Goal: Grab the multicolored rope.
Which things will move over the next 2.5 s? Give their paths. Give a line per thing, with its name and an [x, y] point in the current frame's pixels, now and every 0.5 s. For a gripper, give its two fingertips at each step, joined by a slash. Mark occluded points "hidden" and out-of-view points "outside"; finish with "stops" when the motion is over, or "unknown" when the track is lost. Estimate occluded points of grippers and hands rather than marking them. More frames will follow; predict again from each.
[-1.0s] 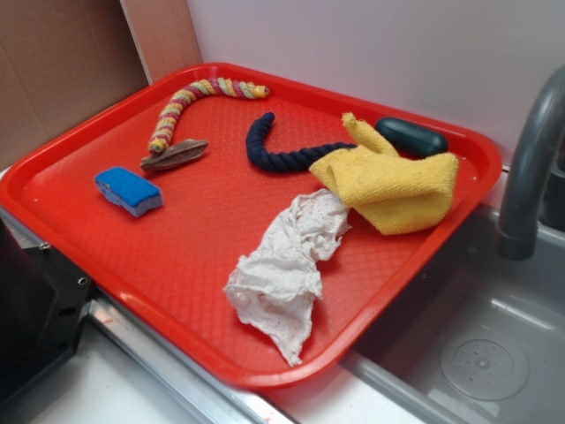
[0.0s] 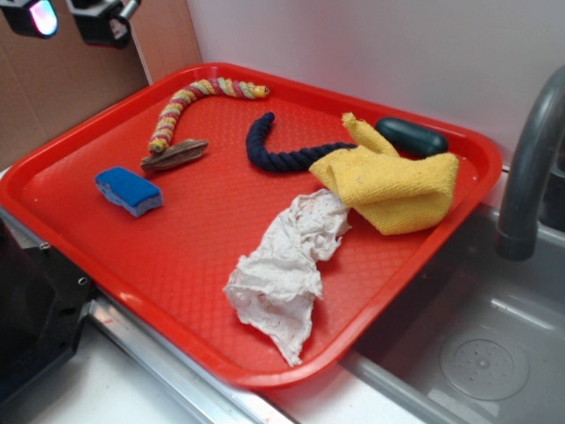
multicolored rope: [192, 95] [191, 97] [189, 99] [182, 105] [151, 129] [184, 108]
brown wood piece: [175, 155] [171, 160] [168, 164] [167, 167] stops
blue sponge: [129, 191] [129, 192] [130, 192] [127, 196] [114, 212] [110, 216]
robot's right gripper: [54, 38]/[114, 45] [115, 79]/[174, 80] [119, 149]/[177, 147] [121, 165]/[164, 166] [91, 175]/[114, 178] [148, 62]/[171, 68]

